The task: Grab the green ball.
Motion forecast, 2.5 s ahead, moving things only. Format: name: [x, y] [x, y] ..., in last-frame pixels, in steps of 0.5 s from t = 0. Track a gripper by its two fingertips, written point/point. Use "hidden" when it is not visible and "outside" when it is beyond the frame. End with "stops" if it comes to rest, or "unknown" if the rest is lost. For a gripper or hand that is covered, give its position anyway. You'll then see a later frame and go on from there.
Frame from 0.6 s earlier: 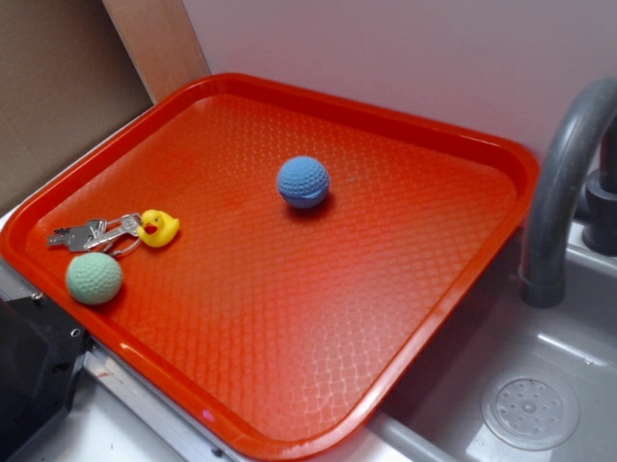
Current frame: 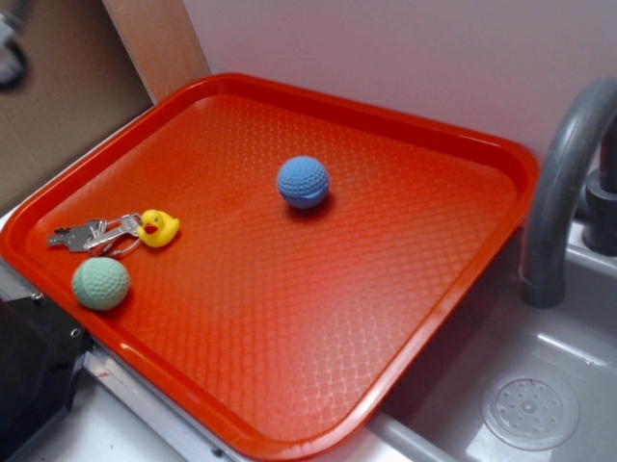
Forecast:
robot's right gripper: outside/[17, 69] [83, 177]/[127, 200] [101, 214]/[144, 236] [91, 266]/[131, 297] [86, 295]/[119, 329] [95, 301]/[119, 325]

